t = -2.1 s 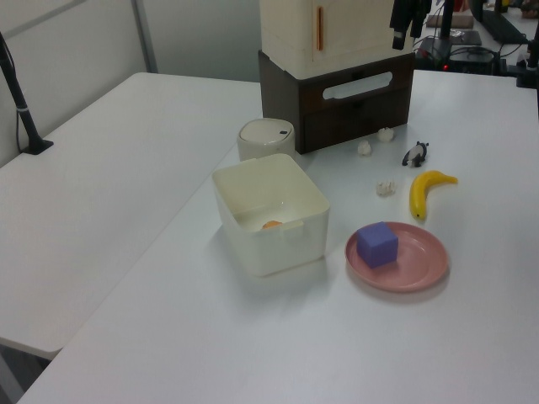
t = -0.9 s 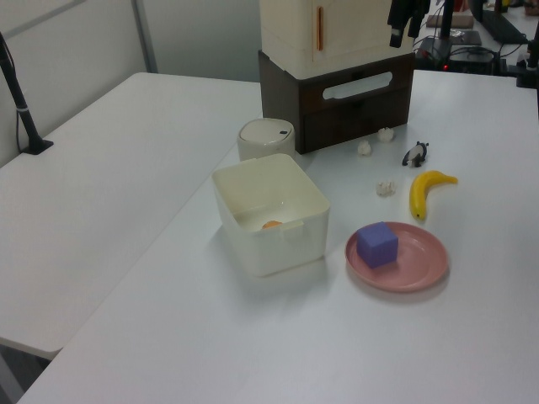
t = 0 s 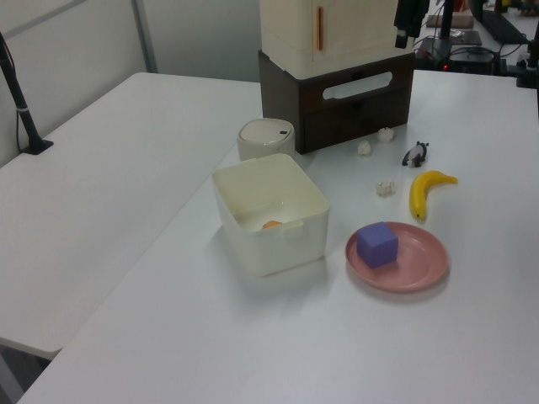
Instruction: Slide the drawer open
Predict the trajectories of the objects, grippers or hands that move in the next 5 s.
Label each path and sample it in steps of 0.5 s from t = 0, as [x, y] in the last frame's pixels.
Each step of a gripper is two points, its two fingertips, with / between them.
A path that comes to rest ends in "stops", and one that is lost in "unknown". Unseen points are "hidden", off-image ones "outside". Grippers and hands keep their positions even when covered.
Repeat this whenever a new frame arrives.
gripper: [413, 35]/[400, 45] [413, 36]/[400, 46] [414, 38]/[401, 48] [408, 34]/[402, 47] [400, 45]/[404, 63] [387, 62]/[390, 82] [383, 77]/[385, 98] [378, 74]/[377, 96] [379, 78]/[377, 100] [379, 80]/[377, 102] [378, 84]/[377, 107]

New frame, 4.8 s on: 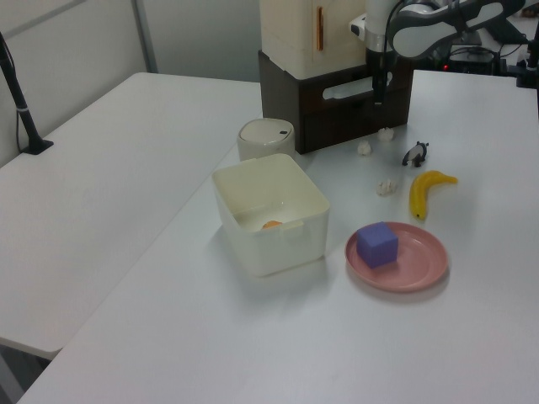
dark brown drawer with white handle: [357, 85] [359, 87] [360, 89] [363, 92] [366, 94] stops
gripper: [379, 83]/[378, 106] [373, 90]/[371, 113] [373, 94]/[371, 116] [378, 98]/[377, 120] [383, 102]/[383, 124] [389, 102]/[390, 124] [386, 94]/[381, 112] [387, 70]/[366, 82] [399, 45]/[370, 53] [402, 37]/[375, 46] [401, 39]/[377, 50]

